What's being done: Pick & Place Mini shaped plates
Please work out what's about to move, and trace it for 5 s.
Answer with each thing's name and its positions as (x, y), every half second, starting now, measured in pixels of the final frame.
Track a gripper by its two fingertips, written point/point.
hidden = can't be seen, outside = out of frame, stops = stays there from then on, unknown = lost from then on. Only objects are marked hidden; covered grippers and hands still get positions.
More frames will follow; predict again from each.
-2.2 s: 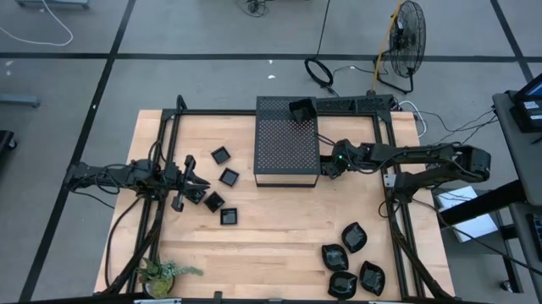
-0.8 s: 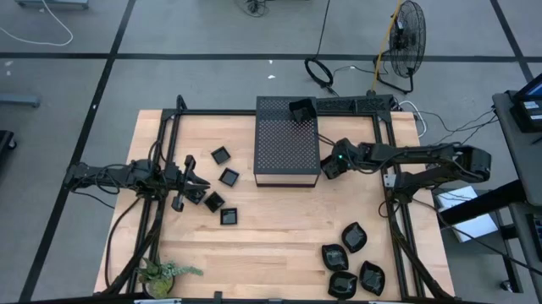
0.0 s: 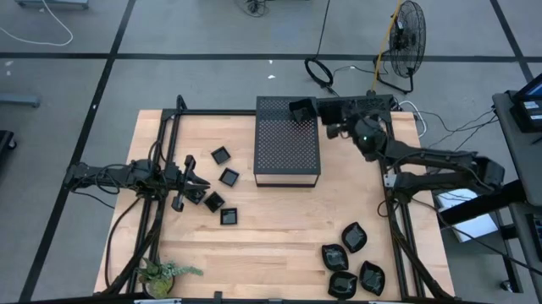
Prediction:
robot's right gripper: (344, 105)/(344, 105) (336, 83)/(336, 83) (304, 93)/(304, 93) (306, 98)/(306, 98) (307, 101)/(310, 98) (326, 115)/(330, 111) (337, 147)/(339, 144) (344, 158)/(345, 154) (345, 157)/(346, 156) (341, 173)/(341, 173) (341, 180)/(341, 180)

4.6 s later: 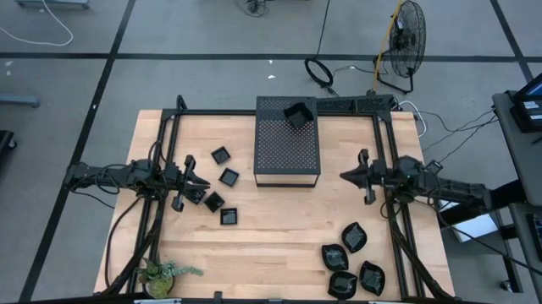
small black square plate: (220, 155) (220, 155) (220, 155) (220, 155) (220, 155) (220, 155) (220, 155) (222, 155) (226, 155) (231, 146) (238, 131)
robot's left gripper: (210, 185)/(210, 187) (208, 180)/(207, 183) (208, 180)/(207, 183) (205, 152)/(205, 154) (206, 143)/(209, 147) (211, 142)/(219, 144) (210, 150)/(219, 153) (213, 152)/(222, 155) (217, 154)/(220, 156) (222, 149)/(222, 150) (231, 132)/(231, 132)

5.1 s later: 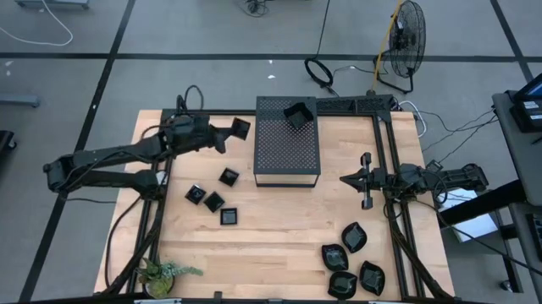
small black square plate: (240, 128) (258, 131) (268, 134) (269, 137) stops
robot's left gripper: (235, 128)/(235, 129) (253, 131)/(254, 131) (261, 131)/(261, 131) (260, 136)/(261, 137) (253, 134)/(254, 135) (218, 155)/(226, 160) (218, 166)/(226, 172) (221, 170)/(229, 175) (219, 170)/(227, 176) stops

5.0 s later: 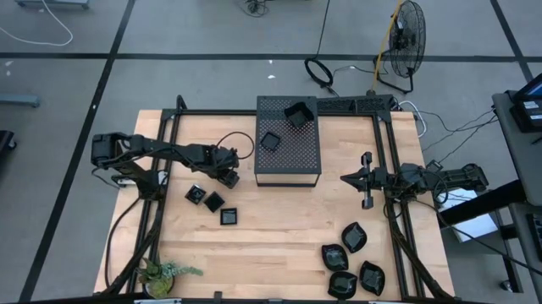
small black square plate: (229, 178) (226, 176) (230, 167) (245, 148) (259, 133) (270, 130) (270, 138) (270, 141) stops
robot's left gripper: (219, 173)/(223, 177) (220, 174)/(221, 175) (220, 162)/(221, 162) (240, 142)/(240, 142) (252, 127)/(252, 127) (262, 122)/(262, 122) (266, 134)/(266, 134) (265, 133)/(266, 134) (266, 134)/(266, 135) (244, 143)/(245, 144) (203, 153)/(204, 154)

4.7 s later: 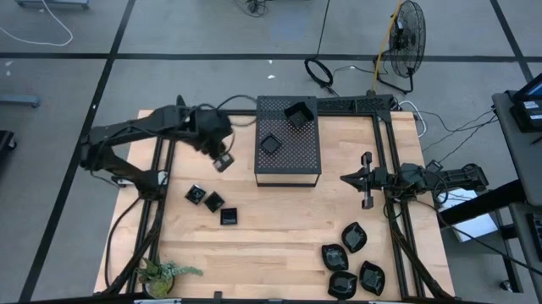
small black square plate: (195, 194) (195, 194) (195, 194) (196, 194) (197, 194) (199, 193) (200, 193) (201, 193) (201, 193) (202, 192) (204, 186)
robot's left gripper: (224, 149)/(225, 150) (195, 163)/(196, 164) (193, 192)/(194, 193) (200, 192)/(201, 193) (210, 191)/(211, 191) (212, 189)/(214, 190) (188, 185)/(196, 189) (189, 185)/(197, 189) (192, 186)/(199, 190) (195, 186)/(196, 187) (197, 183)/(197, 183)

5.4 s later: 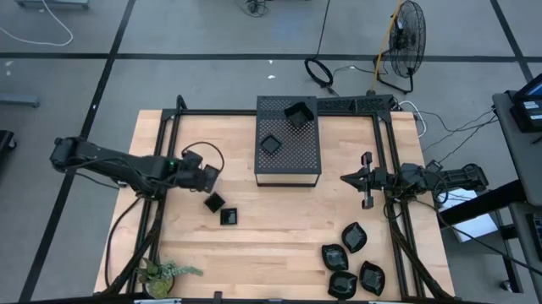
small black square plate: (209, 175) (237, 156) (262, 139) (270, 140) (270, 142) (269, 144) stops
robot's left gripper: (205, 171)/(205, 171) (231, 152)/(231, 152) (255, 135)/(255, 136) (264, 137)/(265, 137) (264, 137)/(264, 138) (263, 137)/(264, 137) (260, 131)/(261, 132) (259, 129)/(260, 130) (264, 133)/(265, 134) (265, 131)/(267, 132) (260, 146)/(261, 148)

